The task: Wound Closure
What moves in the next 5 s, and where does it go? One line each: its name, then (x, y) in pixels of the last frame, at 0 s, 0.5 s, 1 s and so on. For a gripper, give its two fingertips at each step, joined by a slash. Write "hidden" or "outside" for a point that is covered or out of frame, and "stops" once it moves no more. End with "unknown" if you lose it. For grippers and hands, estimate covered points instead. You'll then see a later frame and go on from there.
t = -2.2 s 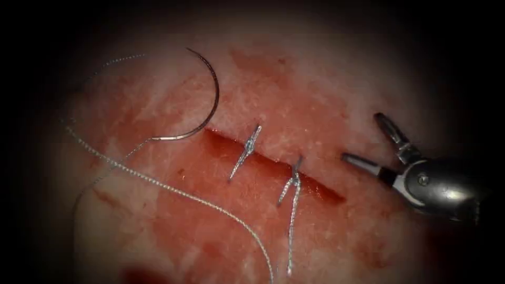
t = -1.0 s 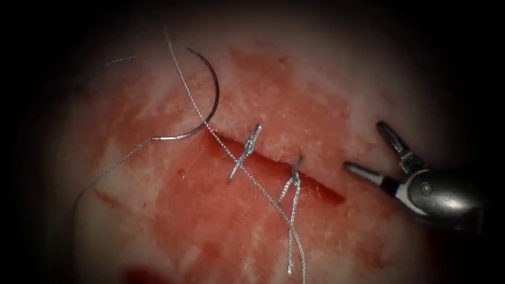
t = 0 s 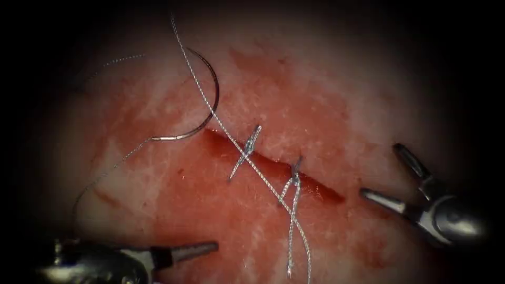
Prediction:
long braided suture thread: (216, 120) (216, 120) (216, 120) (216, 119) (216, 116) (216, 113) stops
short suture tail piece: (291, 241) (291, 241) (292, 241) (290, 238) (286, 230) (282, 223) (280, 223) (279, 223) (280, 227) (287, 240) (287, 233)
left gripper: (218, 246)/(207, 283) (251, 245)/(236, 281) (285, 243)/(266, 278) (302, 237)/(284, 267) (294, 223)/(284, 243) (288, 210)/(284, 223) (286, 203)/(282, 224) (285, 196)/(280, 225) (283, 197)/(274, 234) (282, 210)/(262, 254) (286, 212)/(273, 242)
right gripper: (395, 144)/(360, 192) (389, 150)/(354, 198) (382, 157)/(348, 204) (363, 169)/(332, 217) (327, 190)/(300, 241) (296, 204)/(274, 257) (282, 190)/(269, 244) (269, 176)/(264, 231) (286, 177)/(279, 232) (348, 200)/(324, 254) (337, 200)/(313, 254)

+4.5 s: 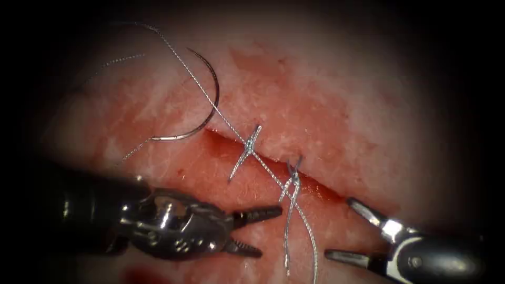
long braided suture thread: (216, 110) (216, 110) (216, 110) (218, 107) (221, 102) (225, 101) (226, 101) (236, 98) (244, 96) (239, 97) (235, 97)
short suture tail piece: (287, 240) (287, 233) (286, 226) (281, 223) (274, 222) (267, 216) (264, 212) (265, 213) (263, 215) (234, 244) (215, 263)
left gripper: (282, 210)/(262, 254) (286, 212)/(273, 242) (291, 214)/(284, 230) (289, 216)/(286, 226) (283, 219)/(281, 227) (273, 210)/(271, 219) (271, 205)/(270, 214) (275, 207)/(273, 216) (275, 210)/(273, 220) (259, 212)/(256, 223) (215, 166)/(215, 196)
right gripper: (348, 200)/(324, 254) (337, 200)/(313, 254) (326, 200)/(303, 253) (301, 189)/(285, 241) (268, 169)/(264, 221) (250, 168)/(247, 218) (243, 162)/(241, 210) (240, 158)/(239, 203) (241, 162)/(235, 196) (245, 169)/(237, 204) (332, 153)/(313, 215)

